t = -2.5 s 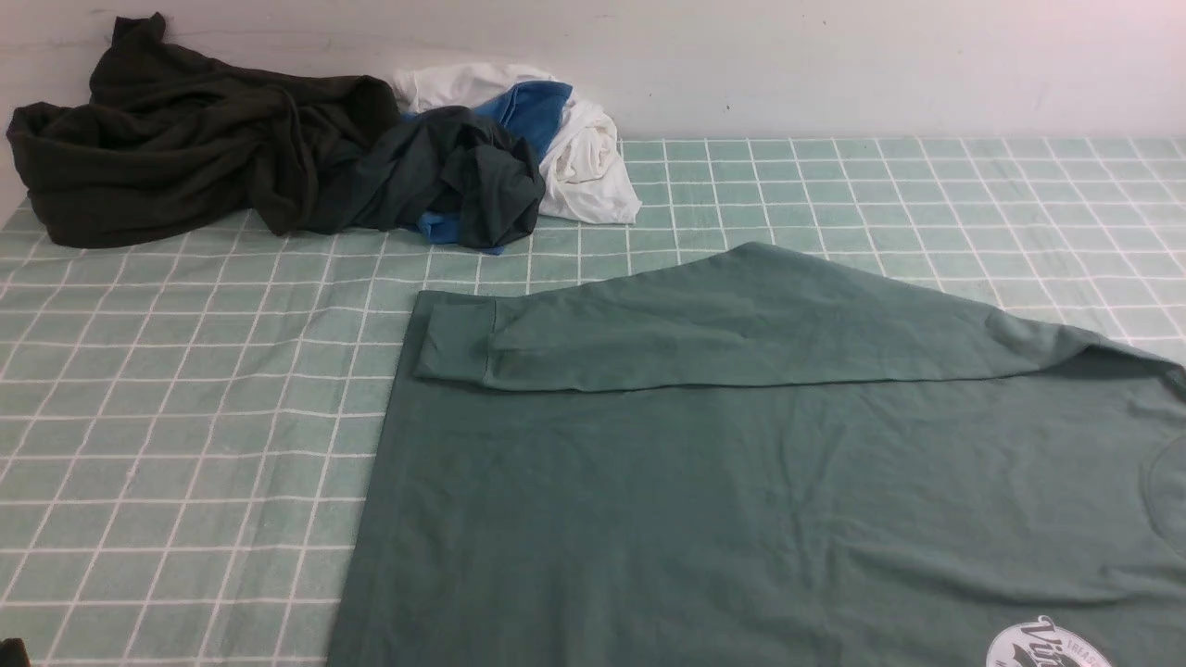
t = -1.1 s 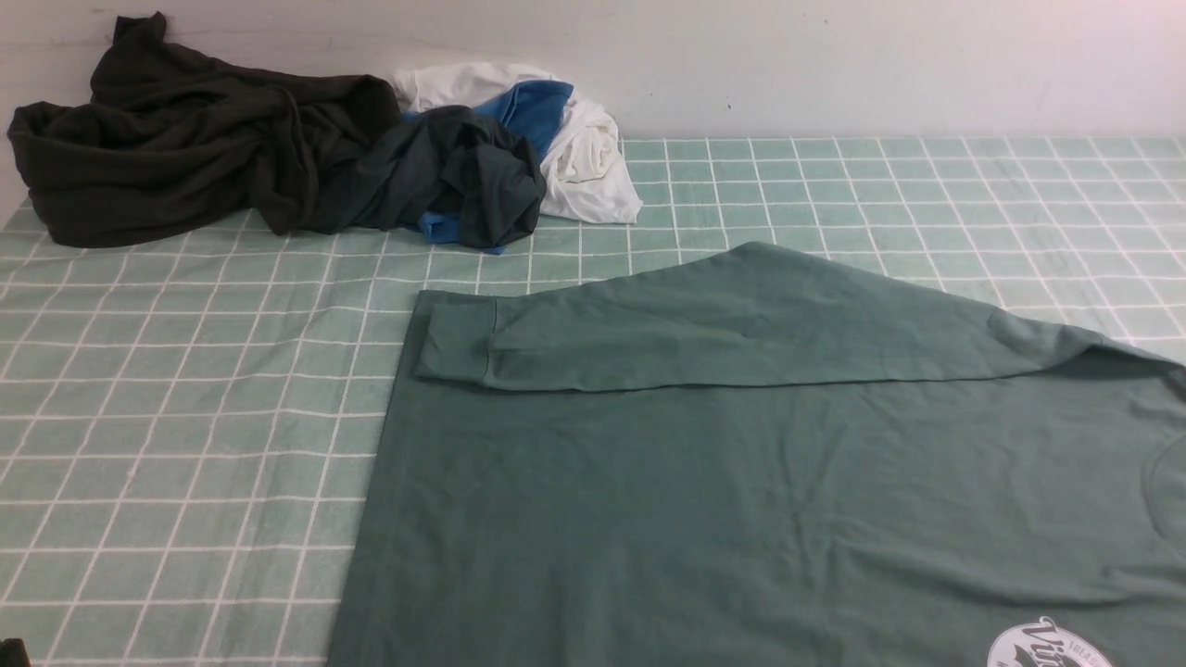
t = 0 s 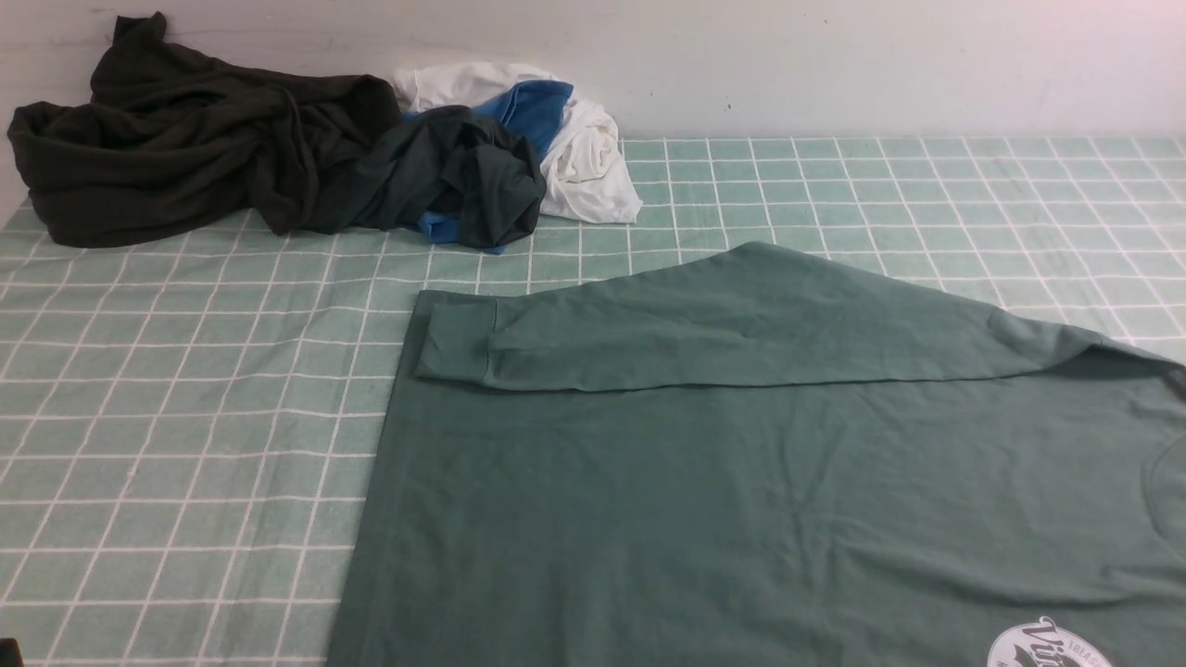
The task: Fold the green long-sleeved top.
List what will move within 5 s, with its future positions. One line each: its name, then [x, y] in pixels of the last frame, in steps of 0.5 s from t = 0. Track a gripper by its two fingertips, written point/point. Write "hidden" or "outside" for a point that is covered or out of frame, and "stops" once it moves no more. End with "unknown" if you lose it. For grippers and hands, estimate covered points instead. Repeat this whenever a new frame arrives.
robot's left gripper: outside [88, 630]/[88, 630] [48, 582]/[48, 582] [92, 526]/[92, 526] outside outside outside [465, 616]/[465, 618] [439, 562]/[439, 563] [481, 485]/[481, 487] [487, 469]/[489, 472]

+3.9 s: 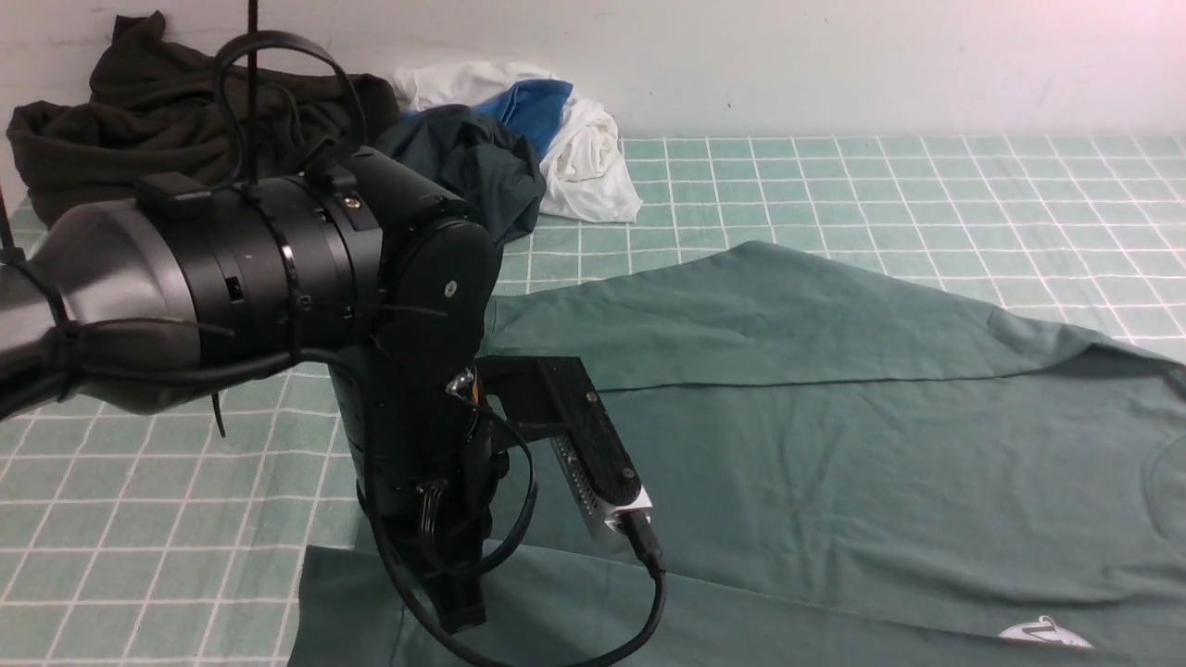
robot's left gripper: [436, 566]/[437, 568] [485, 490]/[485, 492] [485, 466]/[486, 469] [449, 414]/[472, 442] [418, 315]/[467, 327] [437, 358]/[474, 365] [460, 371]/[460, 371] [439, 338]/[451, 342] [423, 372]/[475, 382] [460, 370]/[465, 371] [512, 276]/[516, 277]
robot's right gripper: outside outside outside outside [1137, 510]/[1184, 505] [1145, 520]/outside [1145, 522]/outside [1143, 521]/outside [1143, 520]/outside [1141, 515]/outside [1149, 526]/outside

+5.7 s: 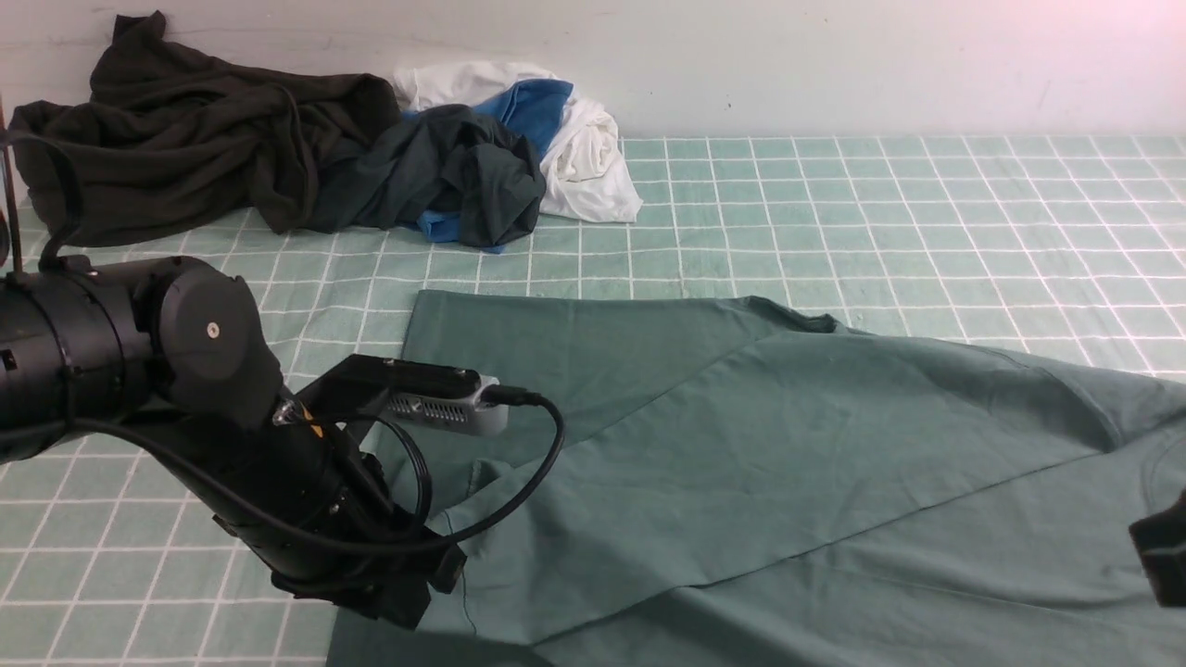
green long-sleeved top: [775, 519] [775, 519] [773, 519] [769, 521] [764, 522] [758, 524] [752, 526] [744, 514] [721, 449] [756, 406] [764, 404]
robot's left gripper: [391, 605]/[418, 614] outside outside outside outside outside outside outside [362, 286]/[364, 288] [397, 263]/[399, 265] [400, 252]/[432, 274]
robot's right gripper: [1156, 543]/outside [1136, 642]/[1177, 617] [1136, 645]/[1176, 619] [1136, 645]/[1176, 619] [1136, 664]/[1173, 632] outside outside outside [1074, 394]/[1075, 391] [991, 311]/[993, 307] [961, 294]/[1012, 265]

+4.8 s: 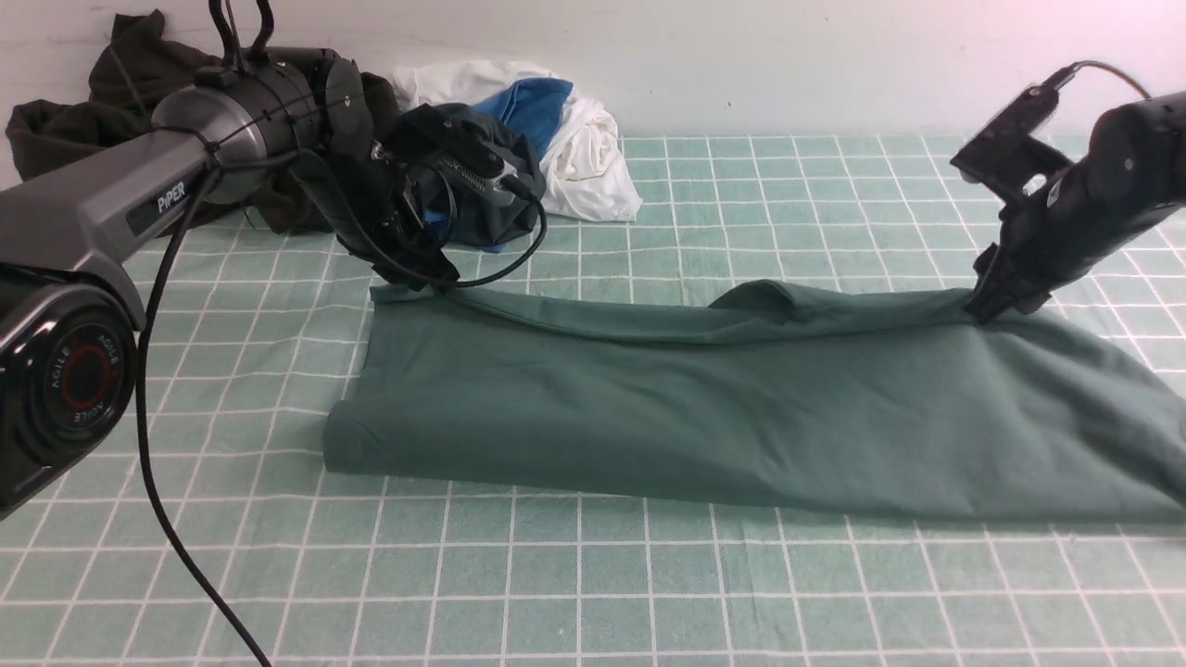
green long-sleeved top: [764, 404] [764, 404] [750, 397] [745, 395] [745, 395] [746, 395] [747, 395] [779, 390] [718, 374] [643, 391] [628, 396]
robot's left gripper: [408, 264]/[423, 277] [392, 263]/[426, 281] [385, 319]/[387, 320] [455, 340]/[455, 340] [414, 431]/[414, 431] [404, 429]/[404, 429] [401, 432]/[401, 432] [338, 309]/[338, 309] [202, 327]/[202, 327] [69, 531]/[69, 531] [37, 654]/[37, 654]
robot's right gripper: [988, 297]/[1016, 272] [833, 353]/[879, 335] [807, 254]/[842, 250] [1011, 303]/[1055, 296] outside [1181, 480]/outside outside outside [956, 179]/[968, 176] [518, 298]/[527, 293] [482, 319]/[535, 291]

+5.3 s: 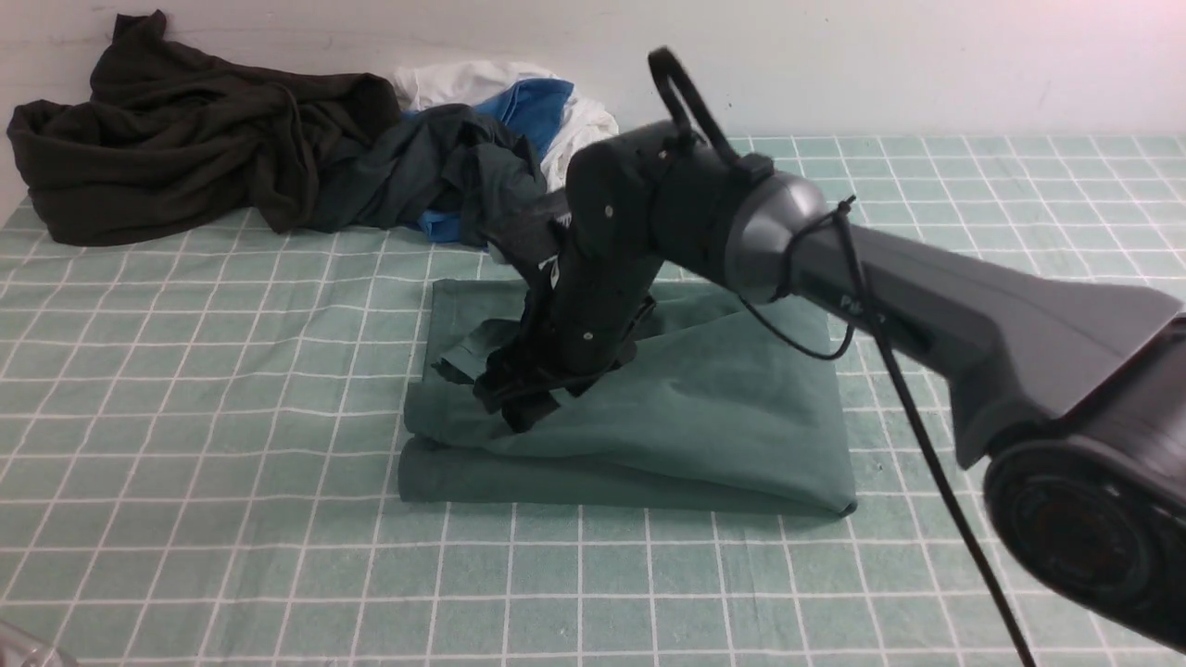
robot's right gripper: [513, 417]/[563, 388] [502, 256]/[557, 219] [752, 206]/[777, 188] [1112, 278]/[1112, 277] [1168, 328]/[1169, 328] outside outside outside stops

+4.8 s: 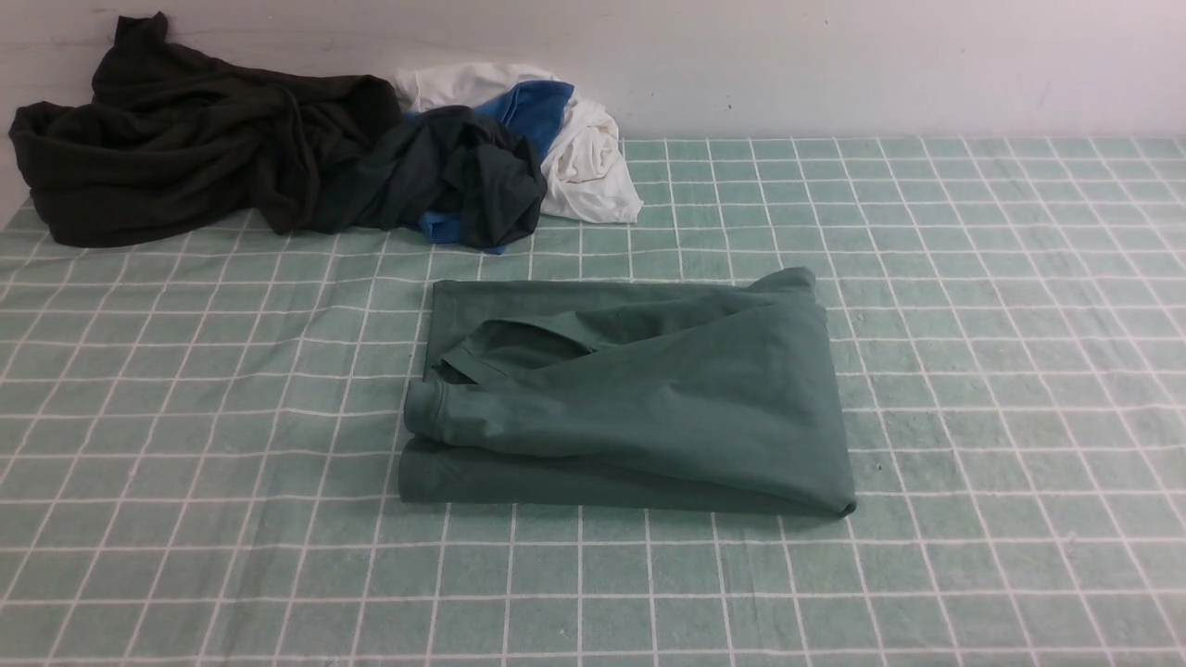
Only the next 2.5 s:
robot's left gripper: outside outside [5, 665]/[5, 665] stops

